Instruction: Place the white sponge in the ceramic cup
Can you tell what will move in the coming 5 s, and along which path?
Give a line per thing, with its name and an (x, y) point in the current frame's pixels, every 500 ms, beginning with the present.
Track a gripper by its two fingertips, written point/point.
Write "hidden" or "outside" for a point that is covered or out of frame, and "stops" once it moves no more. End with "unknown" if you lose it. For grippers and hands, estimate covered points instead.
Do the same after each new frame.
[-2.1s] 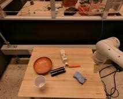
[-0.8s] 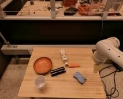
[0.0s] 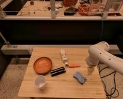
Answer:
blue sponge: (80, 78) (80, 78) (80, 78) (80, 78) (80, 78) (80, 79) (81, 80) stops
robot's right gripper: (89, 73)/(85, 60) (85, 75)/(81, 62) (84, 77)/(80, 64) (82, 79)/(78, 66) (82, 81)/(78, 68) (81, 79)/(78, 71) (80, 76)/(79, 73) (80, 75)/(79, 73) (81, 76)/(79, 71) (82, 78)/(79, 70) (82, 79)/(80, 70)

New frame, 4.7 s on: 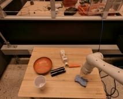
robot's right gripper: (82, 78)/(79, 70) (82, 79)/(80, 70) (82, 80)/(80, 69) (81, 82)/(78, 69) (81, 79)/(79, 71) (81, 79)/(79, 72) (80, 76)/(80, 73) (80, 76)/(79, 70) (81, 79)/(80, 67) (81, 79)/(80, 66) (81, 80)/(79, 68)

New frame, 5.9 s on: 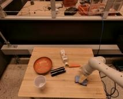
blue sponge: (81, 81) (81, 81) (81, 81) (81, 80) (82, 79) (82, 78) (83, 78) (83, 77) (83, 76) (83, 76) (82, 75)
robot's right gripper: (80, 80)/(79, 68) (79, 80)/(79, 68) (79, 80)/(79, 68) (79, 79)/(79, 69) (79, 78)/(79, 69) (79, 74)/(79, 71) (79, 73)/(79, 70) (80, 75)/(80, 66) (80, 72)/(80, 66) (79, 70)/(79, 67) (80, 74)/(80, 64)

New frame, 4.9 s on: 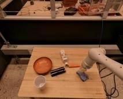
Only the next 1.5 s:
robot's right gripper: (80, 74)/(80, 65) (80, 75)/(80, 64) (81, 73)/(81, 65) (82, 76)/(82, 65)

